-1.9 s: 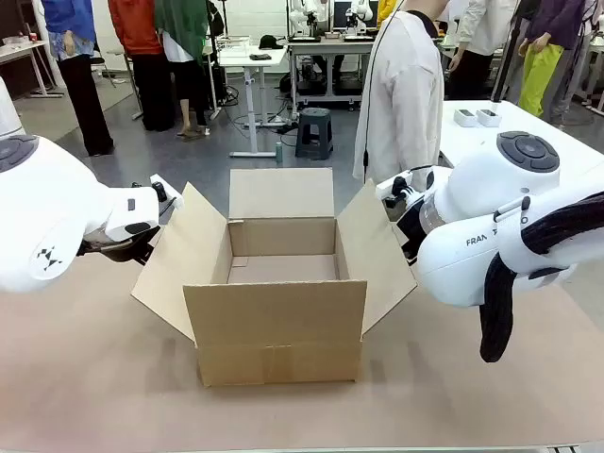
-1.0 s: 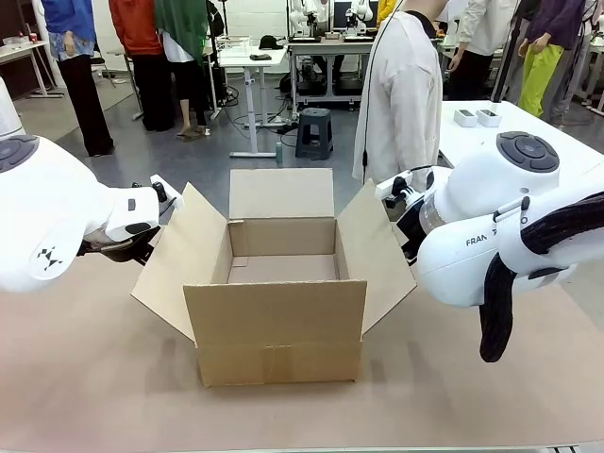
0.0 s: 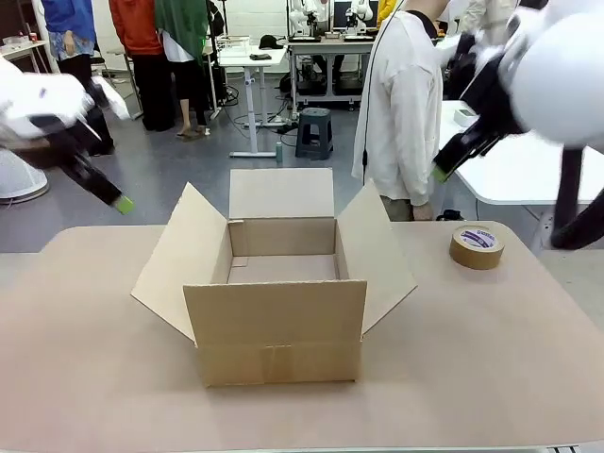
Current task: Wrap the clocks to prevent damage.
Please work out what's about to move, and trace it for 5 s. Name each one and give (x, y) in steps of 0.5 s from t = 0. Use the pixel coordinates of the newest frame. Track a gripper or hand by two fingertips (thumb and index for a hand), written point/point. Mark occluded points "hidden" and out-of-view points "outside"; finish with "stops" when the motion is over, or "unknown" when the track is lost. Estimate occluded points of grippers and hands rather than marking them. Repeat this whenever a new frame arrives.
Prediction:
small white clock: (465, 118) (465, 118) (465, 118) hidden hidden hidden hidden hidden (509, 146) stops
hand on the left: (431, 221)/(427, 229) (431, 221)/(427, 229) outside outside outside (529, 129)/(536, 132) (568, 144)/(573, 150) (592, 159)/(596, 165) (591, 168)/(595, 173) (541, 161)/(545, 168) (499, 170)/(502, 179)
hand on the right: outside outside (428, 163)/(422, 176) outside outside (462, 118)/(469, 122) outside outside outside (488, 125)/(496, 123) (453, 129)/(459, 126)
robot's left gripper: (130, 210)/(105, 187) (104, 176)/(80, 151) (105, 182)/(97, 162) (10, 138)/(56, 131) outside/(17, 124) outside/(20, 126) outside/(19, 127) outside/(19, 130) outside/(16, 133) (1, 133)/(6, 132) outside/(0, 136)
robot's right gripper: (475, 155)/(437, 178) (496, 126)/(455, 154) (481, 127)/(450, 144) (516, 114)/(532, 112) (536, 126)/(553, 126) (542, 127)/(555, 129) (543, 128)/(557, 129) (539, 130)/(549, 131) (567, 123)/(573, 126) (562, 138)/(562, 138) (560, 141)/(560, 142)

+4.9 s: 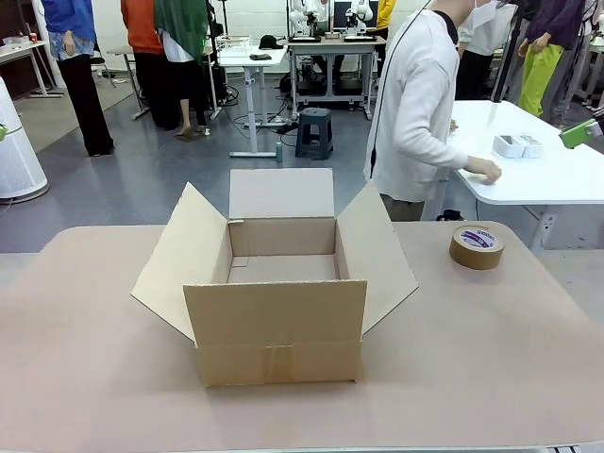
hand on the left: (493, 172)/(494, 181) (526, 162)/(532, 171) (539, 157)/(546, 165) (522, 157)/(528, 166) (504, 157)/(509, 166) (534, 147)/(545, 155) outside (521, 153)/(530, 158) outside outside outside
hand on the right: (453, 129)/(459, 126) outside outside outside (516, 142)/(525, 135) (512, 135)/(525, 135) outside outside outside outside outside
robot's left gripper: (0, 135)/(1, 135) (31, 123)/(31, 123) (118, 137)/(118, 137) (137, 154)/(137, 154) (145, 163)/(144, 163) (178, 195)/(178, 195) (192, 245)/(192, 245) (184, 262)/(184, 262) (181, 269)/(180, 269) stops
robot's right gripper: (563, 142)/(563, 142) (489, 139)/(489, 139) (418, 183)/(417, 183) (417, 185)/(417, 185) (402, 197)/(401, 197) (369, 241)/(369, 241) (385, 259)/(385, 259) (393, 271)/(392, 271) stops

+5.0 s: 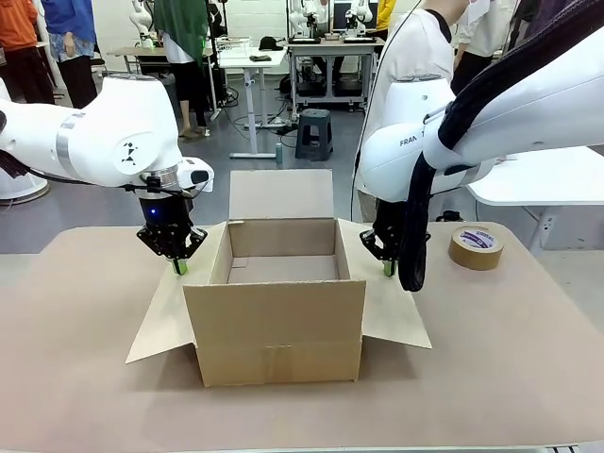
clear bubble wrap: hidden hidden hidden hidden (337, 137) (312, 197) (287, 257) (285, 269) stops
hand on the left: outside outside outside (361, 152)/(369, 161) (314, 132)/(321, 153) (295, 185)/(288, 208) (276, 239)/(256, 263) (254, 228)/(242, 245) (213, 175)/(207, 186) (225, 226)/(219, 236) (225, 226)/(219, 236)
hand on the right: outside outside outside outside (360, 126)/(362, 146) (329, 183)/(344, 206) (298, 239)/(327, 266) (315, 230)/(331, 246) (357, 168)/(361, 179) outside outside

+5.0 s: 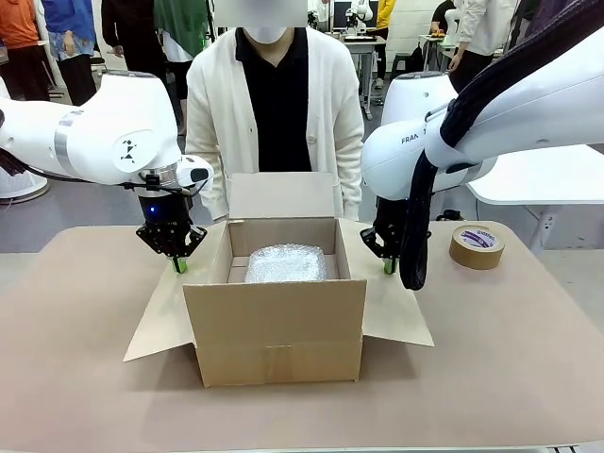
hand on the left: (225, 226)/(219, 236) outside outside outside (261, 182)/(261, 193) (261, 230)/(244, 247) (265, 261)/(239, 285) (267, 263)/(244, 287) (267, 267)/(245, 288) stops
hand on the right: outside (336, 210)/(343, 222) (334, 207)/(339, 219) (313, 211)/(320, 225) (292, 216)/(301, 232) (283, 219)/(293, 235) (283, 220)/(293, 236) outside outside outside outside
robot's left gripper: (182, 270)/(181, 270) (162, 227)/(162, 227) (86, 209)/(86, 209) (80, 230)/(80, 230) (70, 243)/(71, 243) stops
robot's right gripper: (389, 271)/(389, 271) (427, 228)/(426, 228) (500, 207)/(500, 208) (508, 240)/(508, 241) (509, 244)/(509, 244) (509, 244)/(509, 244) (509, 244)/(509, 244) (509, 244)/(509, 244) (509, 244)/(509, 244) (497, 234)/(497, 235) (501, 254)/(501, 254)

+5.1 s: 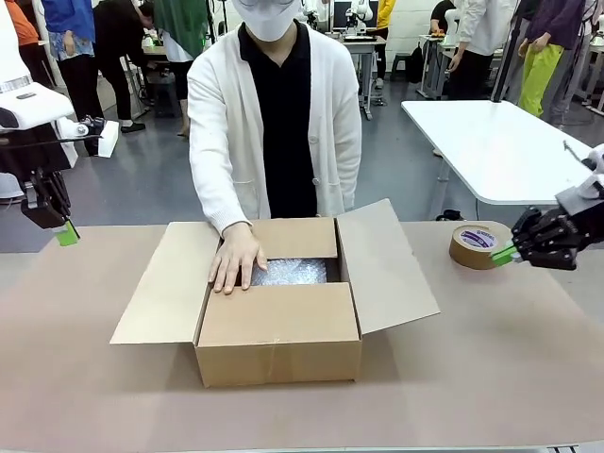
brown cardboard box: (277, 296) (277, 296) (277, 296) (277, 296) (276, 294) (256, 294) (252, 300) stops
hand on the left: (266, 270)/(245, 289) (266, 271)/(245, 290) (266, 272)/(245, 291) (266, 272)/(245, 291) (266, 272)/(245, 292) (266, 273)/(245, 292) (266, 273)/(246, 292) (264, 268)/(245, 287) (250, 246)/(238, 261) (235, 225)/(231, 234) outside
robot's right gripper: (493, 261)/(493, 261) (473, 272)/(473, 273) (468, 274)/(468, 275) (414, 276)/(414, 276) (386, 263)/(386, 263) (354, 254)/(354, 254) (319, 263)/(319, 263) stops

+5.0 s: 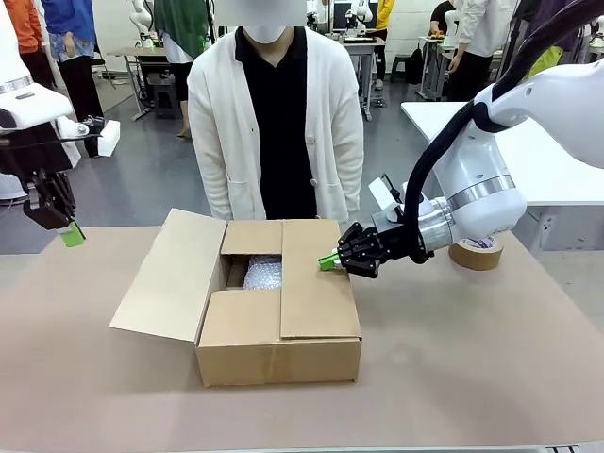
brown cardboard box: (252, 298) (252, 298) (252, 298) (252, 298) (252, 298) (252, 298) (252, 298) (255, 296) (265, 294) (279, 299) (279, 303)
robot's left gripper: (75, 243)/(75, 242) (65, 241)/(65, 241) (51, 277)/(52, 276) (46, 274)/(46, 274) (72, 303)/(73, 303) (110, 300)/(111, 299) (147, 292)/(147, 291) (168, 274)/(168, 273) (195, 265)/(195, 265) (226, 276)/(227, 275) (240, 275)/(240, 275)

